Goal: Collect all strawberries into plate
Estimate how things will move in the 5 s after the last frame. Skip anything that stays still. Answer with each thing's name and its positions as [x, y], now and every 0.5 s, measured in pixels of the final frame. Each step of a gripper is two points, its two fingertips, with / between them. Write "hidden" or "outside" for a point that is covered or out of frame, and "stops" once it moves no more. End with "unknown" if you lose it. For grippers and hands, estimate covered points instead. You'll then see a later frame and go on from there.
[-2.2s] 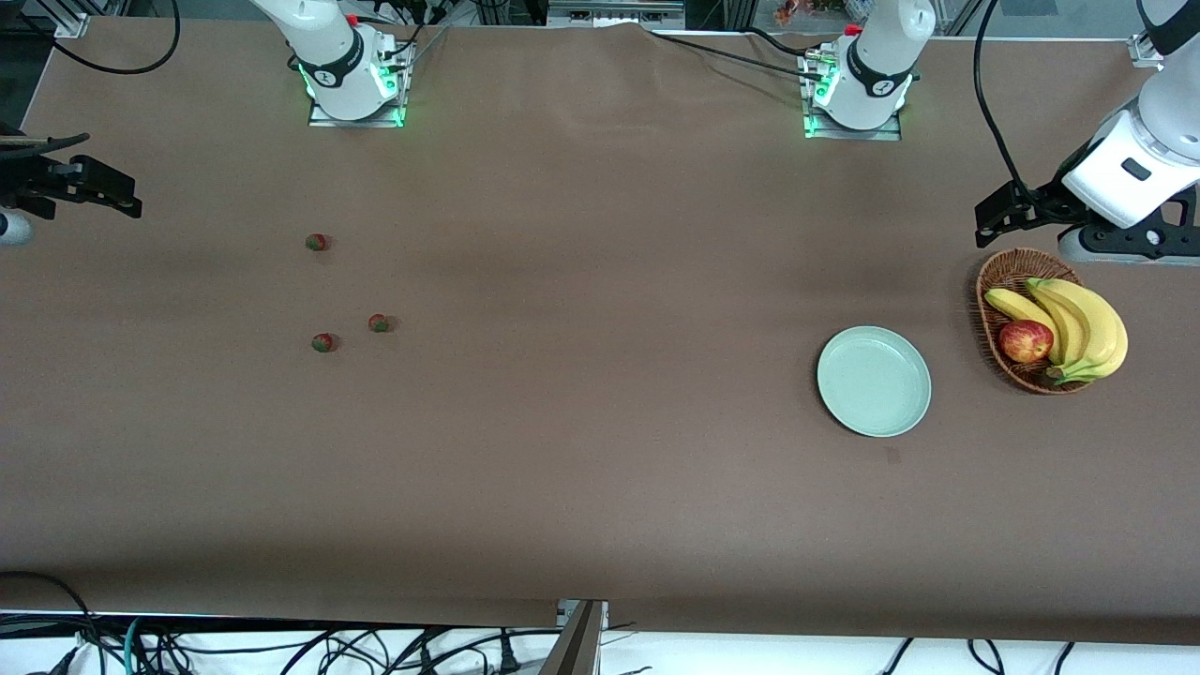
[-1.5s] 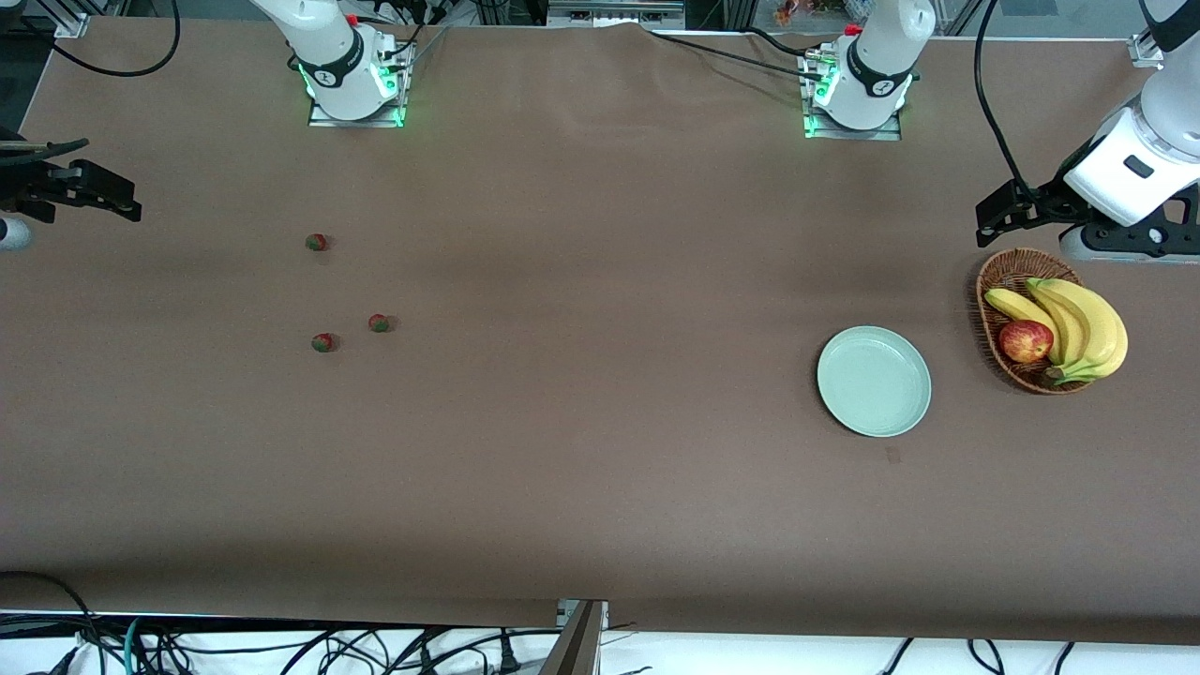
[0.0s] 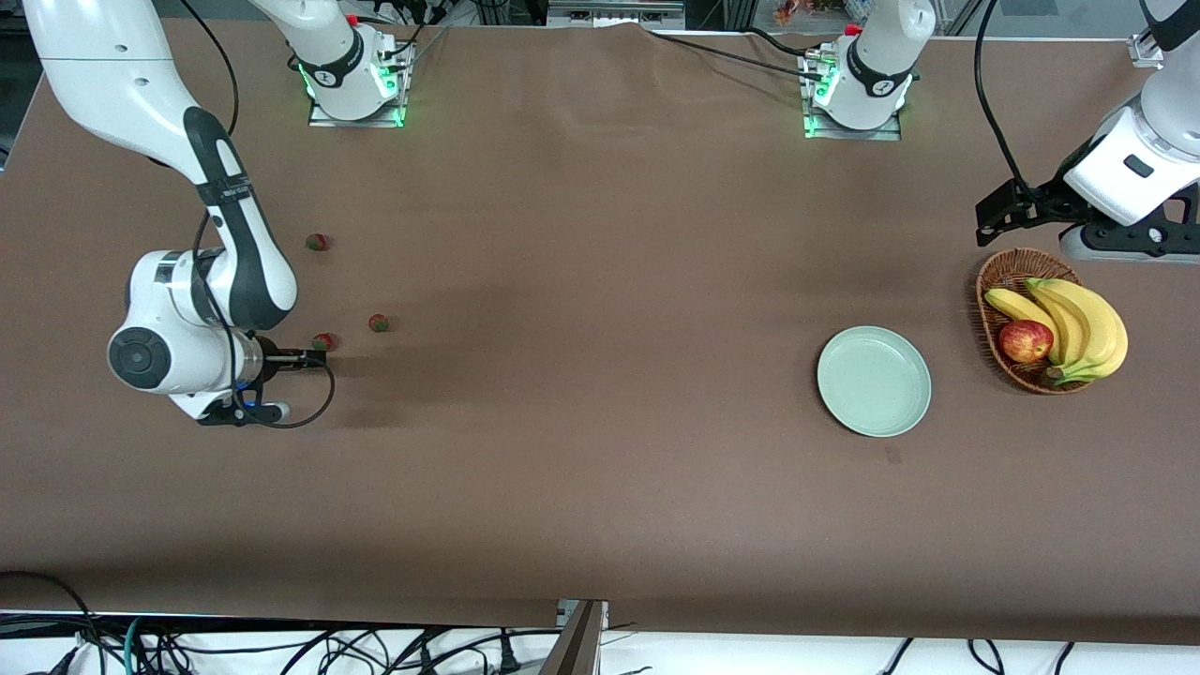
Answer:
red strawberry: [322, 343] [324, 341] hidden hidden hidden hidden hidden [662, 347] stops
robot's left gripper: [980, 239]/[1056, 242] [980, 239]/[1056, 242] [980, 239]/[1056, 242] [980, 239]/[1056, 242] [980, 239]/[1056, 242] [980, 239]/[1056, 242] [980, 239]/[1056, 242] [980, 239]/[1056, 242] [979, 238]/[1056, 242] [921, 243]/[992, 251] [794, 313]/[850, 319]
robot's right gripper: [267, 362]/[317, 360] [287, 347]/[334, 345] [308, 341]/[336, 340] [321, 356]/[337, 355] [448, 361]/[464, 364] [603, 354]/[618, 360] [655, 342]/[673, 348] [573, 373]/[620, 385] [450, 390]/[500, 392] [348, 364]/[398, 363] [350, 328]/[398, 328]

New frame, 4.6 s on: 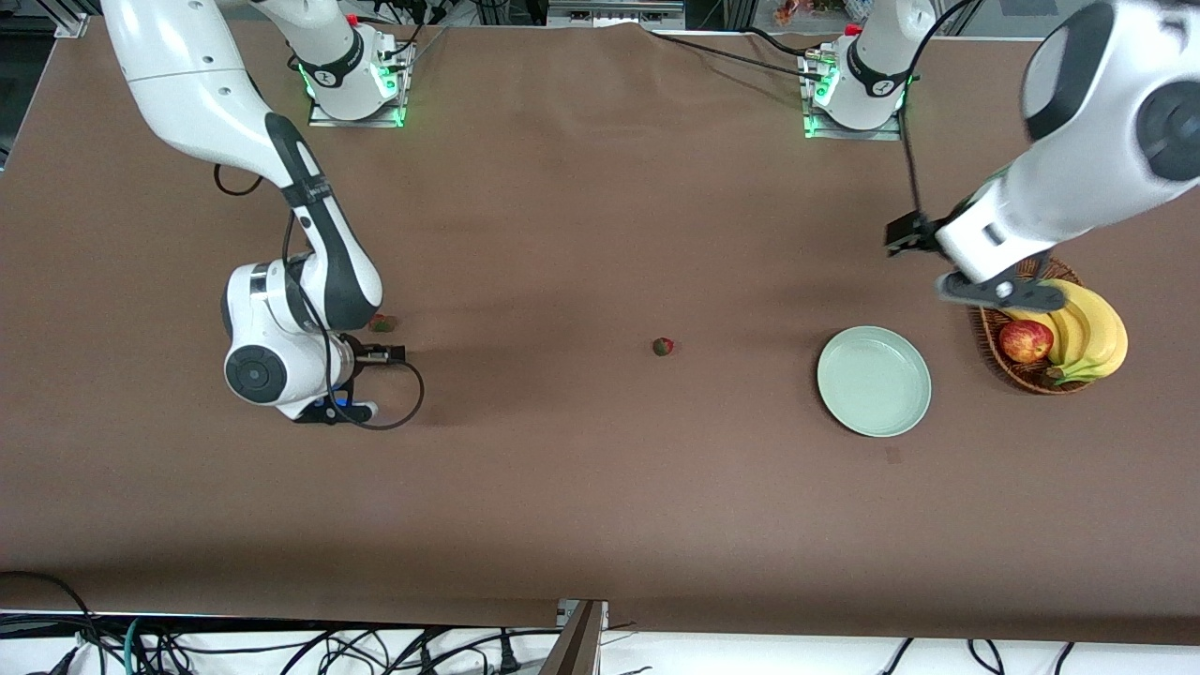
red strawberry: [662, 347] [662, 347] hidden hidden hidden hidden hidden hidden [877, 411] [885, 412] [893, 414]
red strawberry: [379, 323] hidden hidden hidden hidden hidden hidden hidden [675, 373] [658, 372] [651, 375]
robot's left gripper: [891, 250]/[957, 260] [762, 326]/[817, 329] [666, 344]/[715, 341] [645, 347]/[688, 341] [662, 350]/[680, 347] [754, 353]/[773, 355] [840, 363]/[858, 373] [846, 365]/[865, 379] [826, 347]/[870, 378] [710, 361]/[760, 382] [622, 374]/[671, 379]
robot's right gripper: [344, 352]/[393, 351] [352, 325]/[399, 325] [369, 323]/[387, 323] [369, 337]/[387, 337] [410, 355]/[427, 356] [487, 361]/[504, 365] [625, 368]/[641, 374] [658, 362]/[681, 368] [570, 375]/[616, 389] [415, 368]/[462, 372] [298, 328]/[345, 322]

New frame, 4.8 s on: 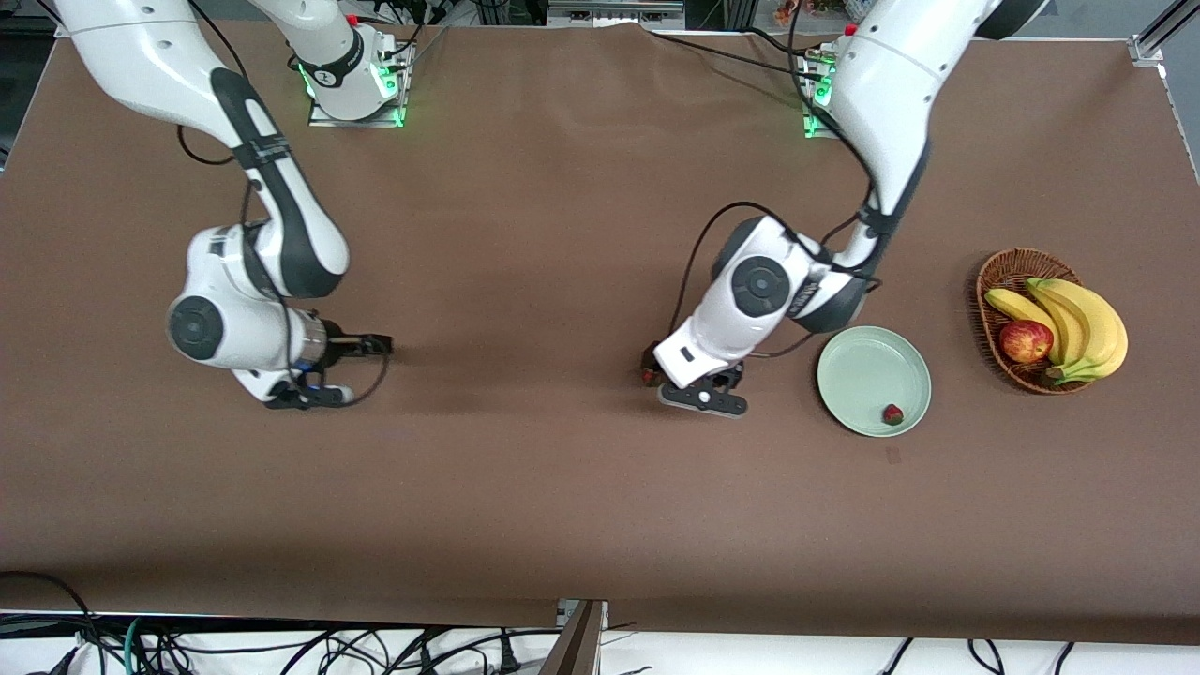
red strawberry: [651, 375] hidden hidden hidden hidden hidden hidden hidden hidden hidden [842, 367]
red strawberry: hidden hidden [317, 242] hidden hidden hidden hidden hidden hidden [691, 419] [688, 409]
robot's left gripper: [654, 373]/[704, 384] [623, 381]/[671, 385] [632, 380]/[679, 383] [640, 379]/[668, 379] [690, 373]/[708, 373] [790, 354]/[808, 360] [848, 361]/[865, 371] [830, 351]/[872, 377] [777, 344]/[826, 364] [739, 359]/[789, 375] [685, 390]/[733, 409]
robot's right gripper: [338, 351]/[385, 348] [300, 295]/[346, 289] [293, 257]/[337, 251] [296, 241]/[334, 236] [309, 241]/[324, 239] [347, 299]/[362, 299] [532, 342]/[546, 347] [644, 364]/[657, 370] [646, 369]/[671, 382] [538, 365]/[584, 380] [330, 347]/[383, 345]

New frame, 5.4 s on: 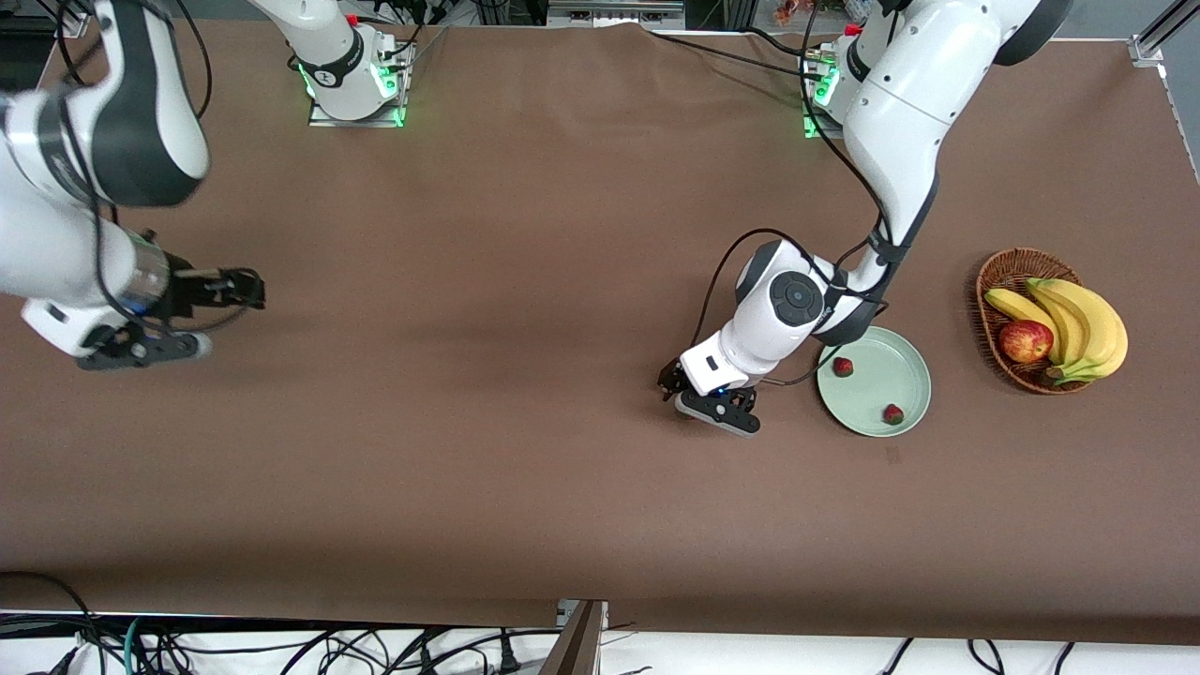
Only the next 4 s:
robot's left gripper: [667, 396]/[713, 416] [672, 405]/[697, 416] [700, 404]/[717, 411] [803, 369]/[819, 380] [860, 364]/[888, 388] [862, 336]/[908, 374] [937, 267]/[1006, 298] [998, 259]/[1078, 275] [1004, 231]/[1082, 242]
robot's right gripper: [192, 310]/[257, 302] [94, 240]/[169, 242] [117, 229]/[187, 236] [78, 230]/[158, 227] [65, 233]/[147, 227] stops

